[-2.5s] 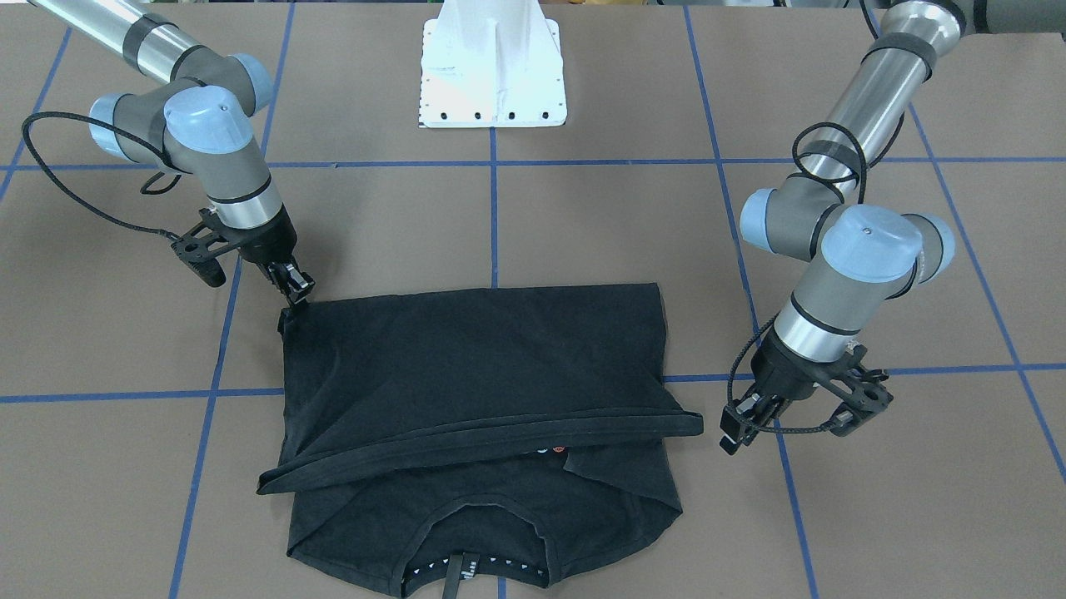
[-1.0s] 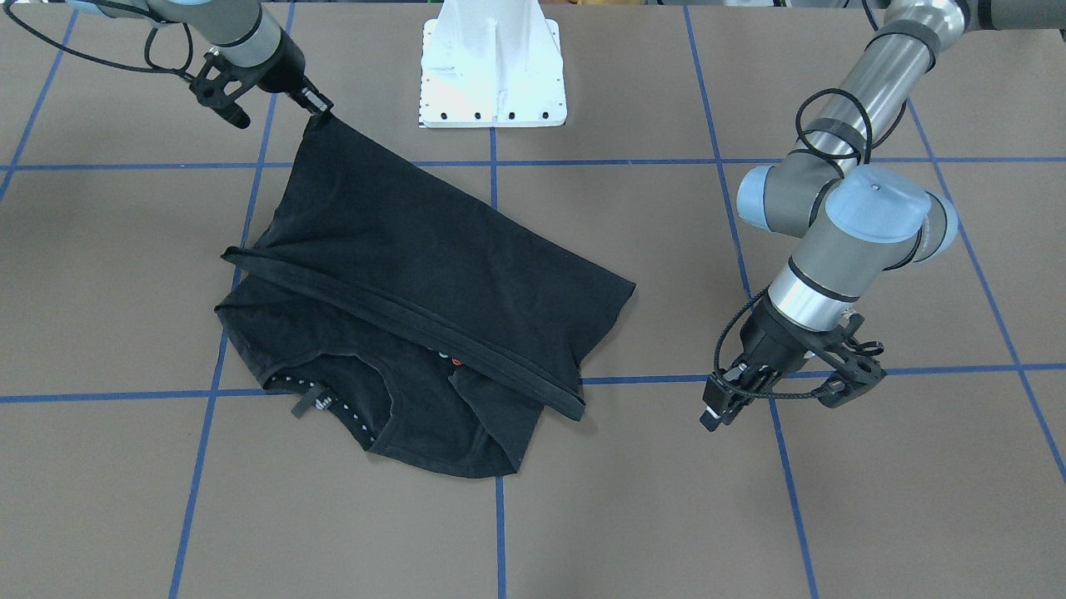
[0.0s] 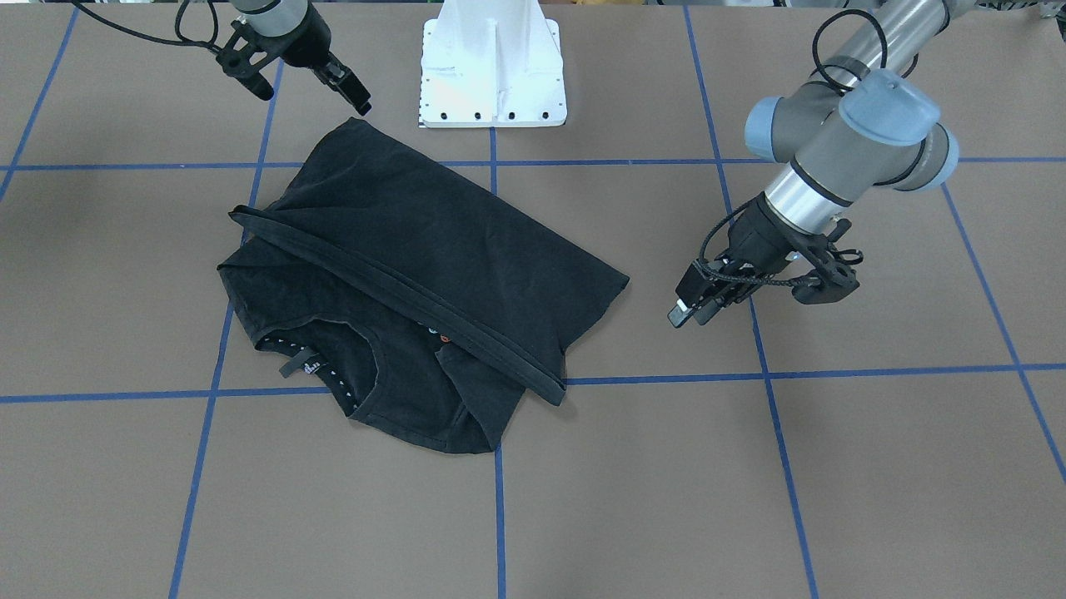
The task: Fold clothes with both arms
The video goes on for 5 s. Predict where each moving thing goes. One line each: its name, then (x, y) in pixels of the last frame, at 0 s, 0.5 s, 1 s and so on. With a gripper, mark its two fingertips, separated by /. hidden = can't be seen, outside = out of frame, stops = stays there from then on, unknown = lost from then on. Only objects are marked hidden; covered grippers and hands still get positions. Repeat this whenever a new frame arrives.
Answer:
black t-shirt: (413, 291) (413, 291) (413, 291) (413, 291) (413, 291) (416, 293) (448, 319) (480, 346) (503, 367) (508, 381) (513, 395)
robot's left gripper: (694, 322)/(673, 325) (641, 285)/(620, 290) (636, 279)/(614, 286) (633, 276)/(612, 283) (631, 278)/(613, 285) (623, 284)/(622, 284) (634, 295)/(632, 295) (677, 390)/(675, 391) (684, 507)/(682, 507) (673, 564)/(671, 564) (700, 587)/(689, 588)
robot's right gripper: (366, 113)/(332, 86) (355, 180)/(318, 161) (361, 211)/(323, 191) (356, 218)/(319, 197) (353, 218)/(316, 197) (345, 220)/(309, 199) (338, 224)/(302, 201) (330, 226)/(296, 203) (323, 229)/(289, 204) (327, 228)/(293, 204) (367, 225)/(330, 204)

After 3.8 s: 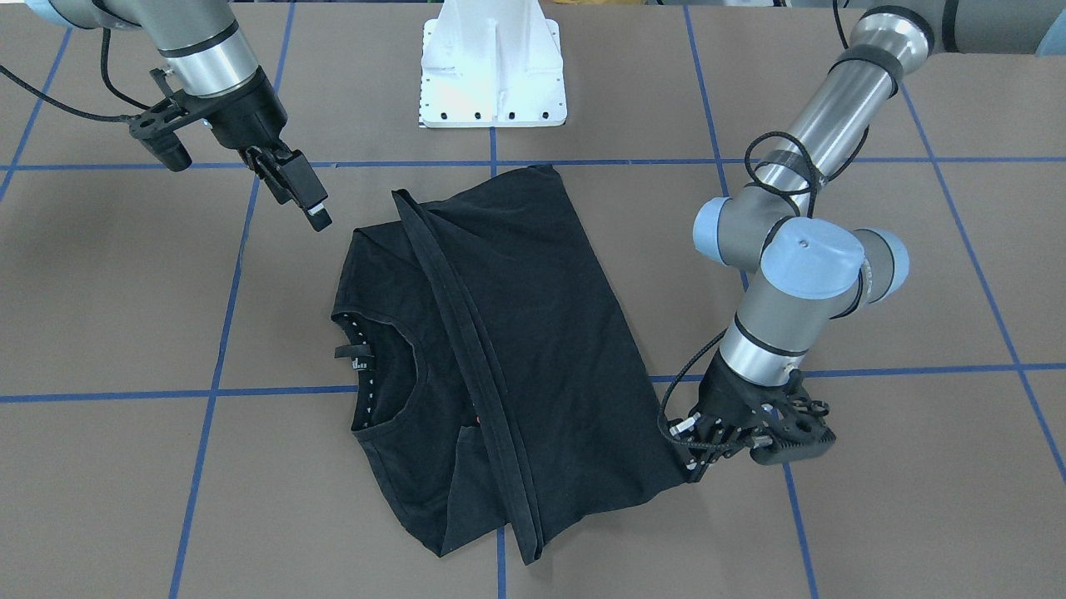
black t-shirt: (501, 363) (506, 377) (511, 390) (516, 404) (516, 404) (516, 404) (516, 404) (516, 404) (516, 404) (503, 390) (486, 373)
robot's left gripper: (690, 473)/(688, 473) (672, 552)/(670, 553) (686, 581)/(682, 581) outside (774, 554)/(716, 554) (802, 487)/(751, 484) (813, 477)/(764, 474) stops
robot's right gripper: (324, 228)/(290, 203) (323, 229)/(289, 205) (349, 226)/(313, 204) (413, 214)/(371, 198) (462, 205)/(415, 199) (474, 208)/(426, 220) (487, 225)/(456, 236) (481, 224)/(453, 235) (470, 228)/(458, 233) (453, 232)/(453, 232) (378, 204)/(378, 204)

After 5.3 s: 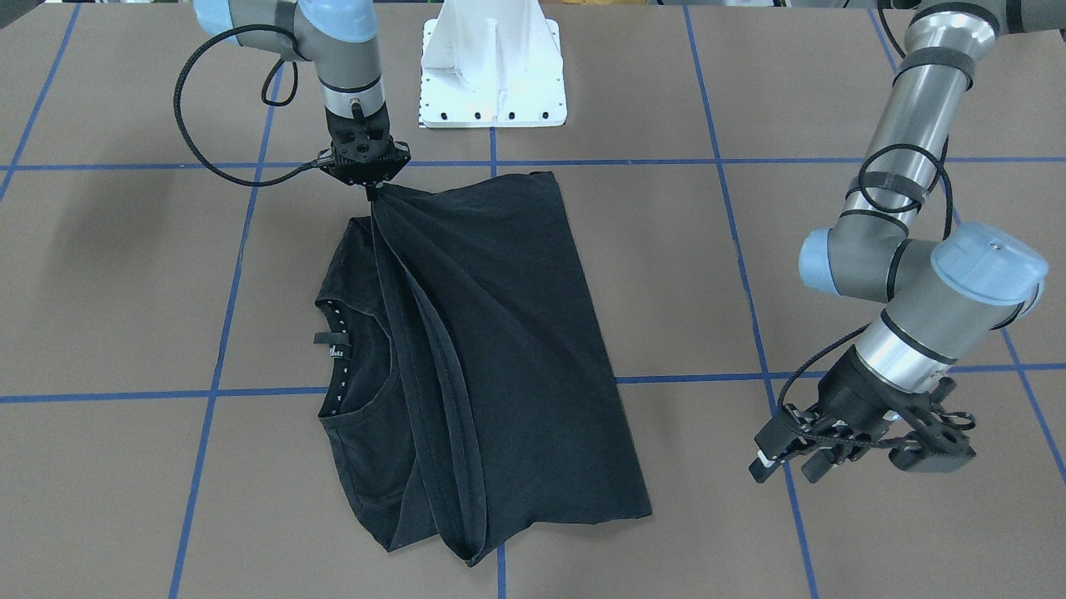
black t-shirt: (475, 361) (475, 361) (475, 361) (475, 361) (475, 361) (475, 361) (475, 361) (475, 361) (468, 359) (460, 356) (453, 354)
robot's right gripper: (373, 198)/(373, 198) (389, 196)/(346, 200) (421, 223)/(363, 229) (417, 265)/(398, 270) (432, 270)/(408, 277) (430, 267)/(410, 273) (421, 271)/(413, 273) (400, 277)/(400, 277) (357, 267)/(356, 267) (375, 254)/(329, 259) (384, 247)/(336, 231)

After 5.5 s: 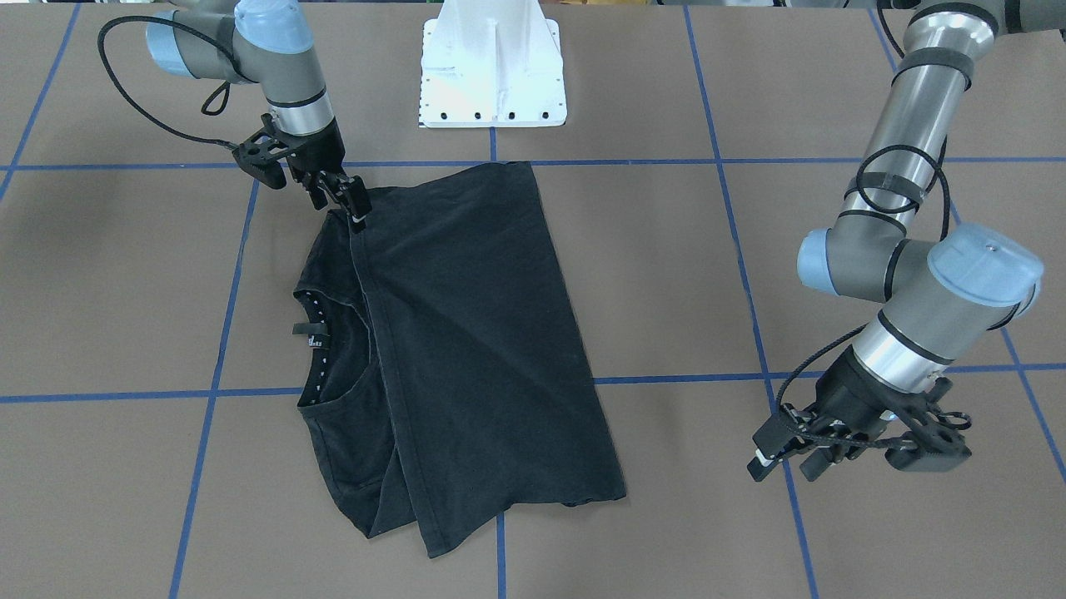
black t-shirt: (453, 354) (453, 354) (453, 354) (453, 354) (453, 354) (453, 353) (451, 348) (450, 343) (448, 335) (445, 327) (443, 319)
robot's left gripper: (804, 476)/(755, 475) (804, 475)/(755, 475) (804, 475)/(755, 474) (805, 475)/(757, 474) (806, 474)/(758, 473) (806, 474)/(758, 473) (803, 473)/(754, 473) (785, 417)/(744, 420) (714, 305)/(680, 304) (651, 226)/(620, 227) (612, 202)/(580, 208)
robot's right gripper: (360, 232)/(324, 210) (359, 223)/(327, 200) (357, 223)/(329, 203) (359, 223)/(334, 204) (362, 221)/(343, 207) (351, 219)/(349, 218) (349, 213)/(348, 212) (361, 195)/(360, 195) (369, 172)/(368, 172) (372, 165)/(371, 164) (374, 162)/(373, 161)

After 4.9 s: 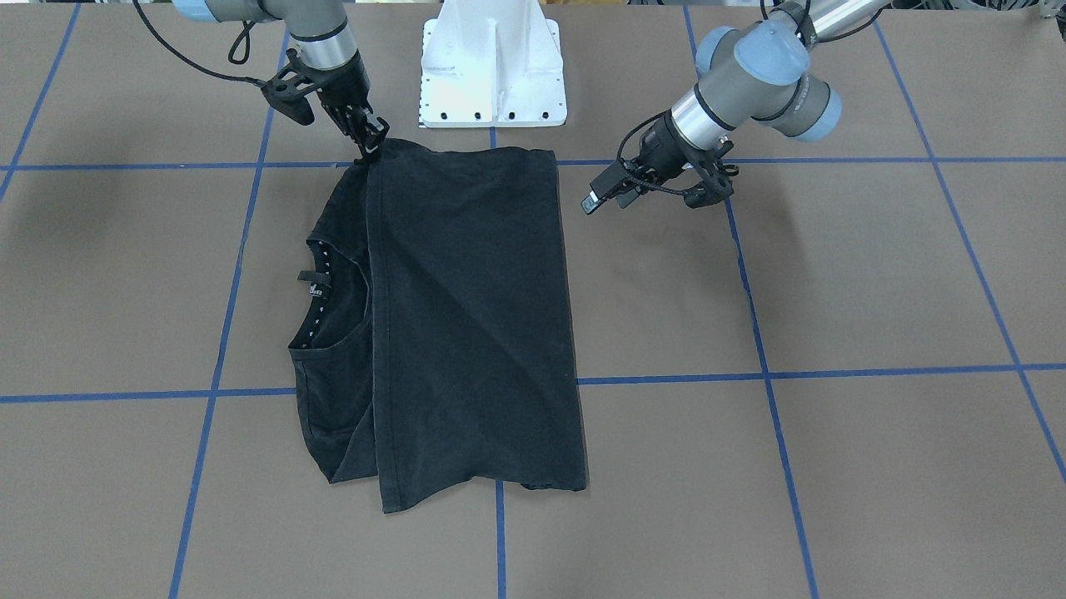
black t-shirt: (443, 319) (443, 318) (443, 318) (443, 317) (443, 316) (442, 313) (439, 291) (437, 264) (438, 314) (439, 335) (440, 346)
robot's left gripper: (616, 207)/(585, 211) (585, 177)/(556, 185) (569, 162)/(543, 168) (563, 155)/(541, 160) (559, 157)/(543, 160) (550, 159)/(549, 159) (547, 134)/(547, 134) (553, 116)/(553, 116) (559, 239)/(559, 239) (588, 319)/(587, 319) (587, 372)/(587, 372)
robot's right gripper: (374, 162)/(373, 161) (375, 161)/(374, 160) (376, 159)/(375, 159) (376, 159)/(375, 158) (376, 158)/(375, 157) (375, 153)/(374, 152) (372, 146)/(371, 145) (353, 109)/(352, 108) (348, 181)/(347, 180) (354, 307)/(353, 305) (352, 352)/(351, 351)

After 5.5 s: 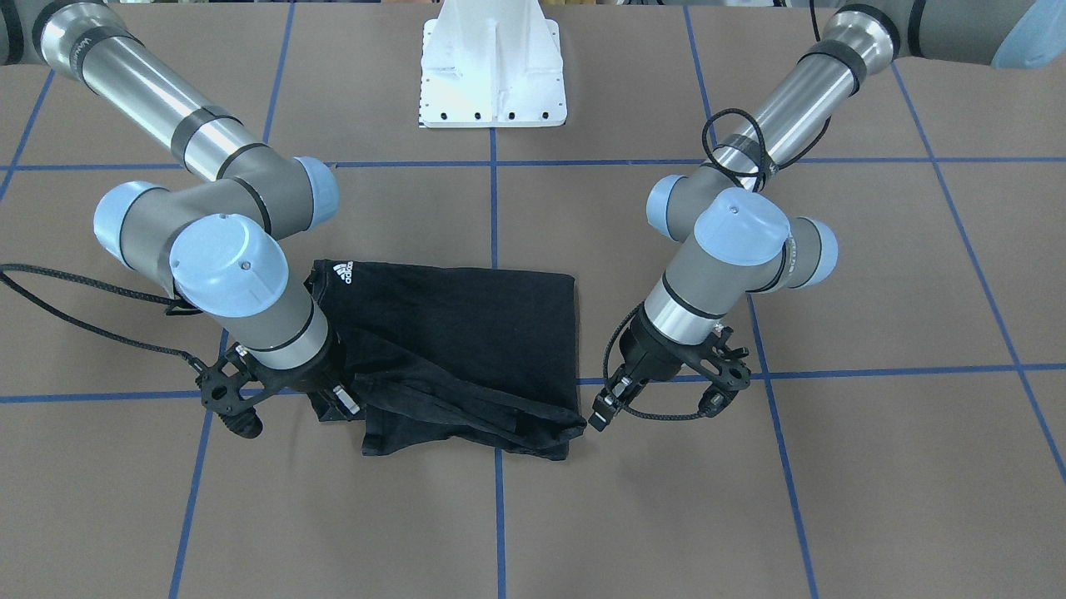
robot's left gripper: (602, 420)/(596, 426) (641, 450)/(613, 477) (664, 451)/(619, 474) (782, 452)/(724, 449) (972, 421)/(903, 403) outside outside outside outside outside outside
robot's right gripper: (352, 404)/(349, 402) (356, 459)/(325, 425) (331, 478)/(284, 433) (182, 490)/(116, 467) outside outside outside outside stops

